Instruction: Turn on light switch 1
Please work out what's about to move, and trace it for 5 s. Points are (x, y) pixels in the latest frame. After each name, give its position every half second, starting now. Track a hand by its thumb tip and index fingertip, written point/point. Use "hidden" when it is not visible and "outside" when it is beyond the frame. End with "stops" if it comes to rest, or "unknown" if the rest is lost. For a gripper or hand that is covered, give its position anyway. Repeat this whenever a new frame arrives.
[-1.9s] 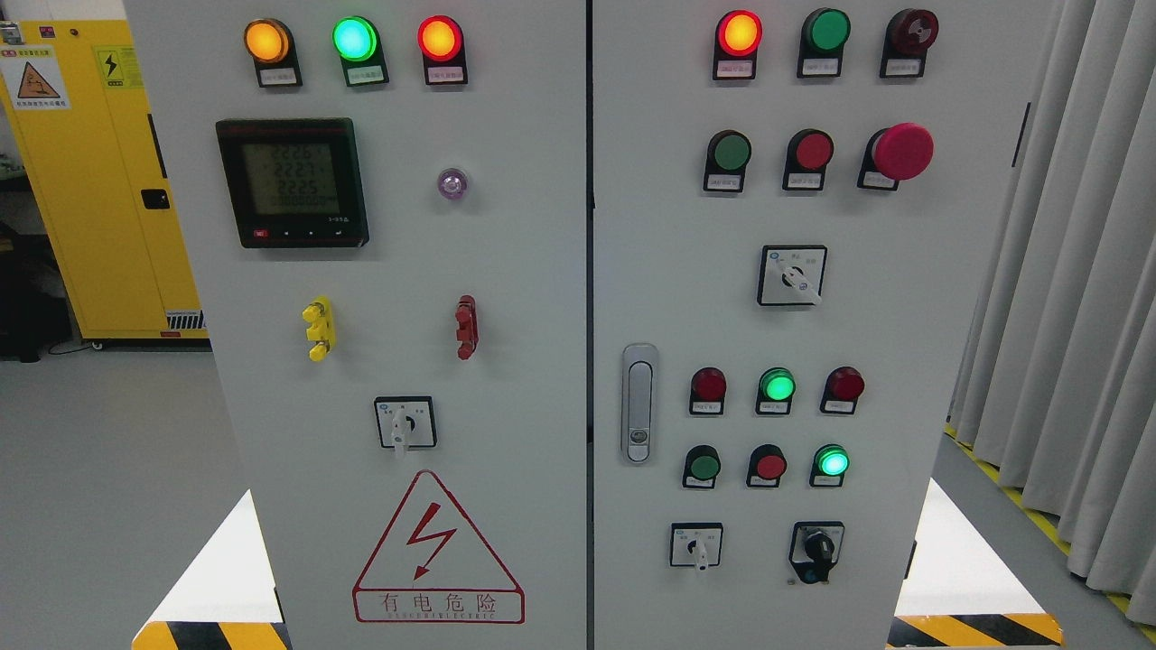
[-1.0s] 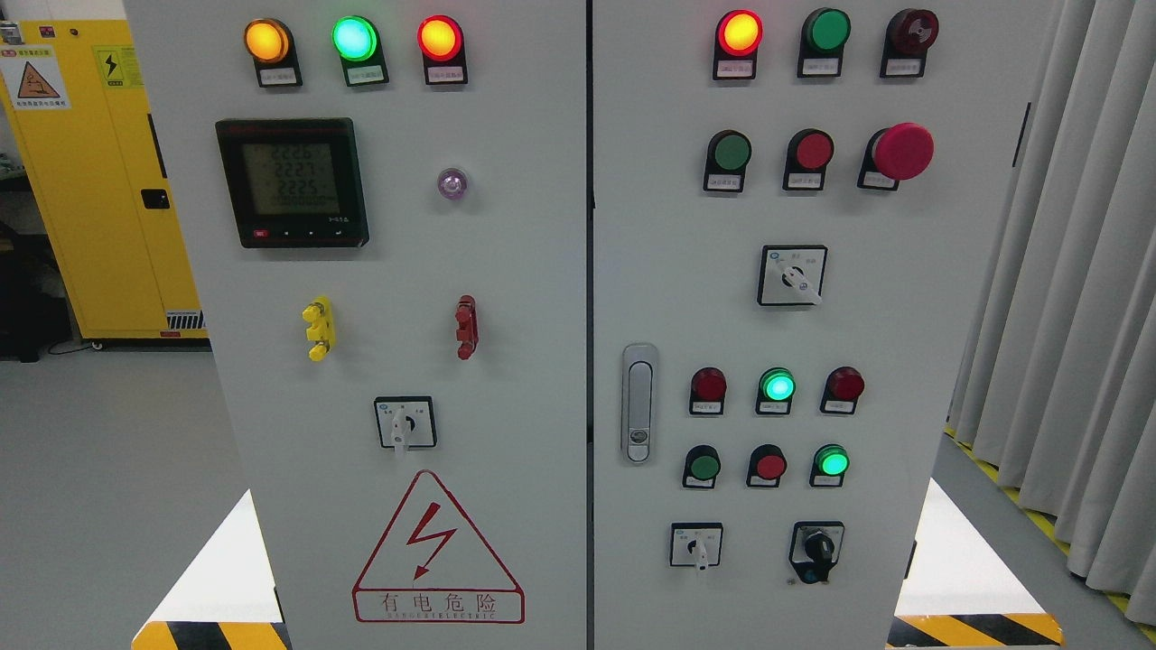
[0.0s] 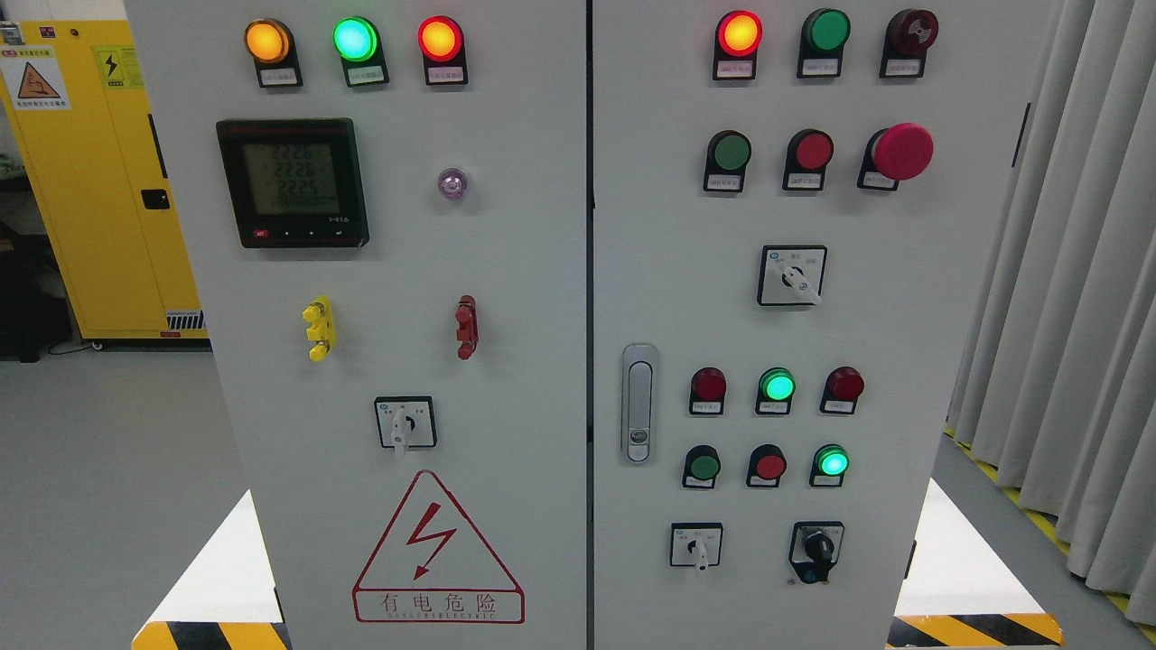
grey robot hand: outside outside outside outside outside outside outside (379, 535)/(359, 550) (389, 510)/(368, 525) (398, 484)/(373, 498) (402, 462)/(372, 477)

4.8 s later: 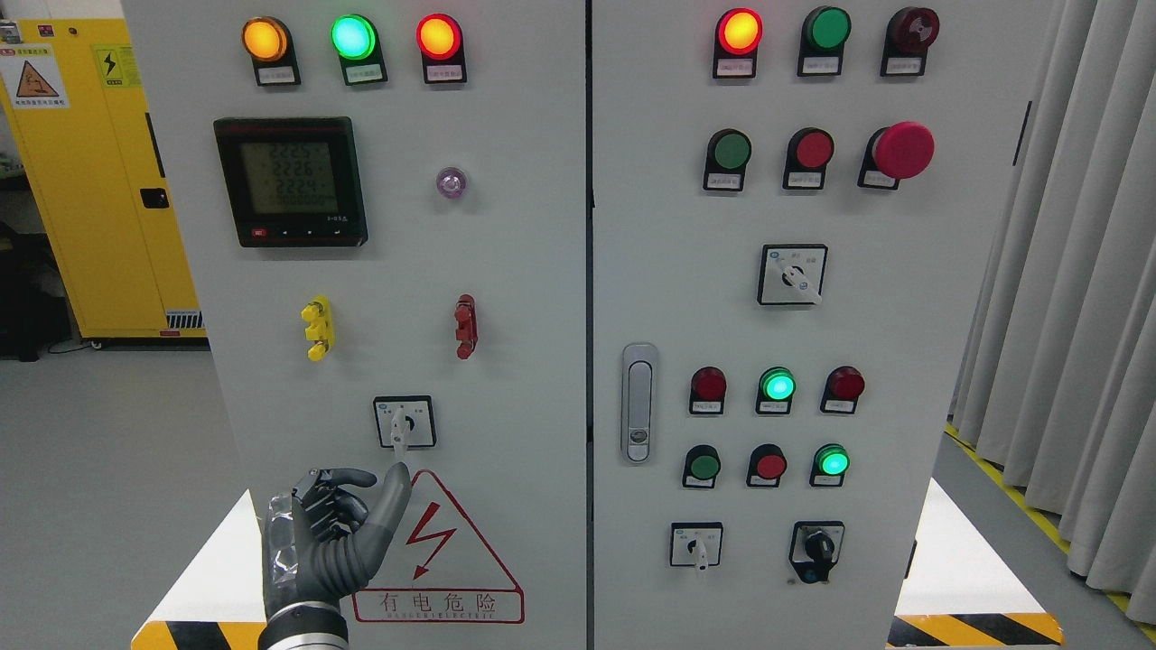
grey robot hand: (401, 466)/(372, 480) (403, 457)/(373, 471) (405, 448)/(374, 462) (406, 437)/(378, 454) (408, 434)/(381, 452) (410, 430)/(383, 447) (411, 425)/(386, 443) stops

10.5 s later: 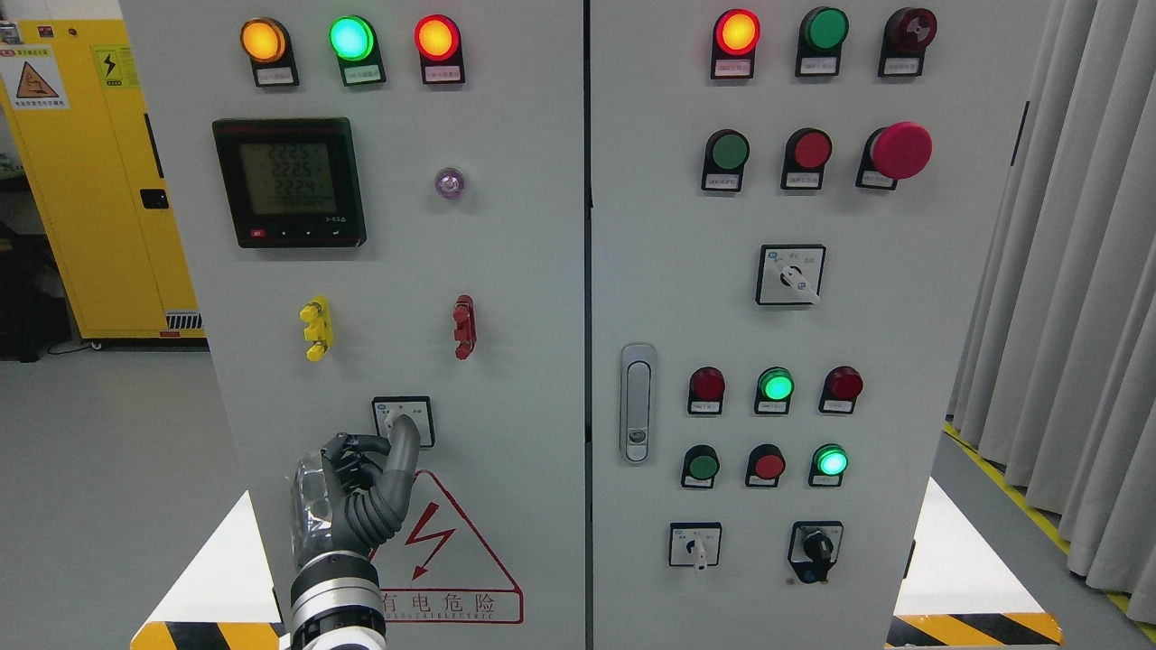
grey robot hand: (403, 417)/(390, 446) (404, 417)/(391, 446) (402, 417)/(388, 444) (397, 417)/(387, 444) (402, 417)/(390, 446) (413, 414)/(395, 449) (417, 422)/(397, 460) (413, 443)/(395, 481) (392, 512)/(372, 543) (345, 639)/(316, 648) outside

